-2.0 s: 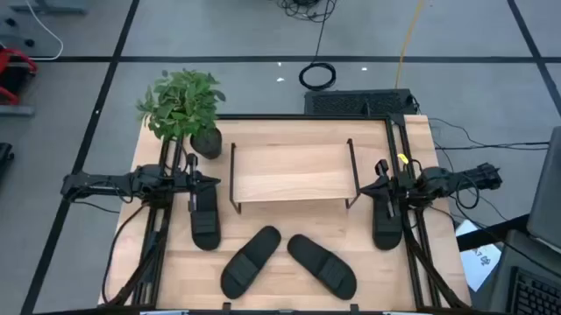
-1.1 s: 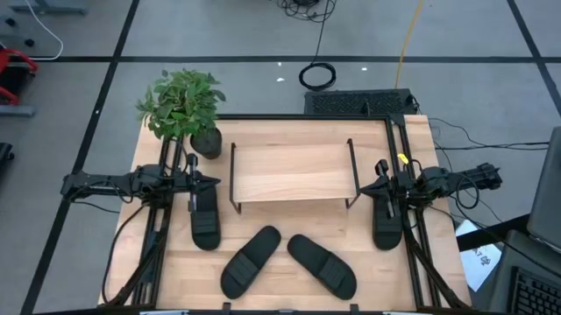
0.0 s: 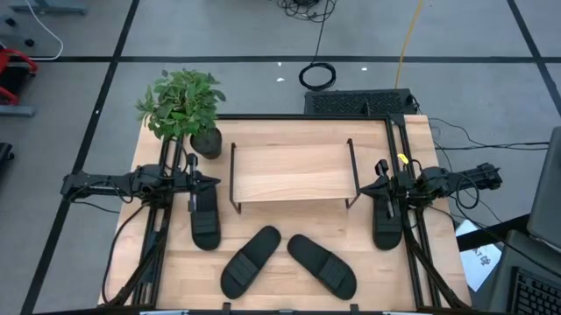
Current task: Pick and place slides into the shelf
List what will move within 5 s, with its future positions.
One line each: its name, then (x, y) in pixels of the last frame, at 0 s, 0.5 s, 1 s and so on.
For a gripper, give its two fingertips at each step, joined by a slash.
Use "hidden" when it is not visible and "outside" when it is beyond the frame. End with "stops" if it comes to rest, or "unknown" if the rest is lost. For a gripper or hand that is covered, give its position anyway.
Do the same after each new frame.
robot's left gripper: (221, 181)/(221, 181) (221, 181)/(221, 181) (221, 181)/(221, 181) (221, 181)/(221, 181) (221, 181)/(221, 181) (220, 179)/(220, 180) (219, 182)/(219, 182) (225, 202)/(225, 203) (221, 210)/(221, 211) stops
robot's right gripper: (361, 190)/(361, 190) (361, 190)/(361, 190) (361, 190)/(361, 190) (361, 190)/(361, 190) (361, 190)/(361, 190) (361, 189)/(361, 189) (367, 184)/(367, 184) (366, 193)/(366, 193) (362, 196)/(362, 196) (362, 203)/(362, 202) (356, 203)/(357, 195)

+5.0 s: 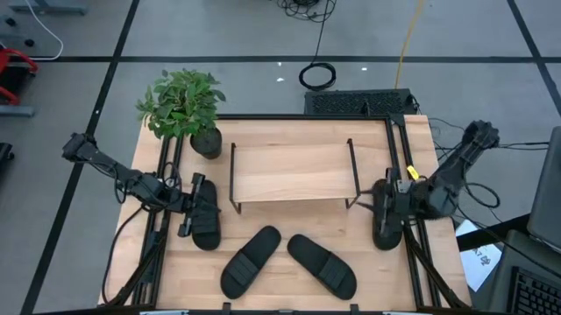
robot's right gripper: (356, 203)/(357, 195) (388, 222)/(388, 220) (389, 226)/(389, 226) (371, 203)/(371, 203) (373, 221)/(373, 221) (382, 222)/(382, 222) (391, 223)/(391, 223) (389, 235)/(390, 229) (382, 241)/(386, 226) (387, 230)/(391, 218) (382, 230)/(386, 219)

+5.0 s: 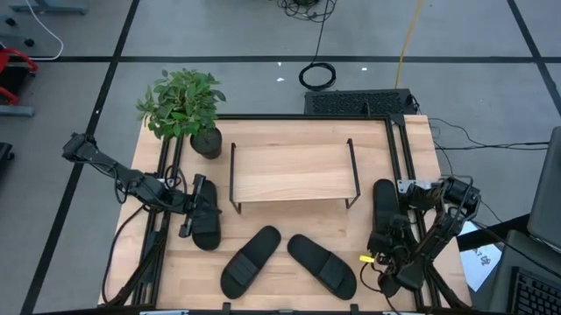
black slide sandal: (387, 214) (388, 211) (383, 220) (376, 231) (368, 245) (350, 252) (321, 226) (311, 193) (317, 176) (332, 170) (334, 169)
robot's right gripper: (382, 230)/(386, 219) (386, 220)/(390, 213) (389, 214)/(389, 214) (382, 224)/(382, 224) (372, 244)/(372, 244) (357, 257)/(357, 256) (332, 229)/(332, 229) (318, 185)/(318, 185) (324, 169)/(324, 169) (337, 169)/(337, 169) (336, 170)/(336, 170)

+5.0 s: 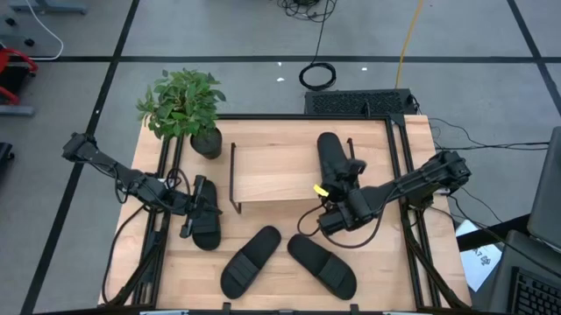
robot's right gripper: (336, 170)/(336, 170) (330, 176)/(330, 176) (327, 183)/(329, 179) (326, 188)/(330, 179) (327, 193)/(331, 182) (323, 201)/(325, 190) (351, 252)/(350, 251) (335, 217)/(335, 217) (364, 205)/(364, 205) (370, 211)/(370, 211) (374, 220)/(374, 220)

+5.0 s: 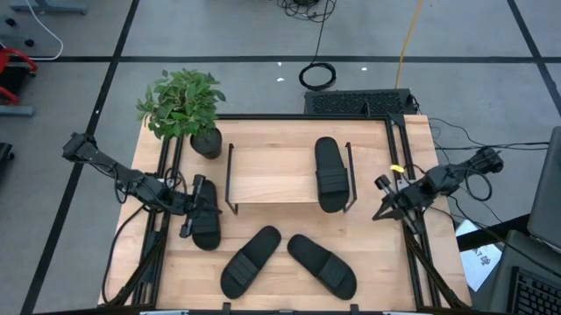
robot's left gripper: (222, 212)/(222, 213) (220, 217)/(220, 217) (220, 210)/(220, 211) (211, 225)/(211, 225) (179, 230)/(179, 231) (220, 218)/(220, 218) (208, 193)/(208, 193) (200, 190)/(200, 190) (200, 197)/(200, 197) (206, 215)/(206, 216) (211, 220)/(211, 220)

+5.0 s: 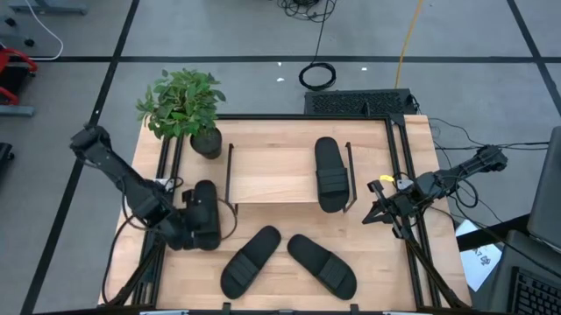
black slide sandal: (205, 215) (205, 215) (205, 215) (205, 215) (205, 215) (205, 215) (205, 215) (205, 215) (205, 214) (206, 222) (209, 242)
robot's left gripper: (211, 220)/(211, 220) (203, 222)/(203, 222) (207, 232)/(207, 232) (206, 231)/(206, 233) (206, 224)/(208, 239) (201, 220)/(204, 235) (201, 217)/(204, 232) (203, 213)/(206, 228) (204, 213)/(205, 221) (202, 217)/(203, 218) (206, 237)/(206, 238)

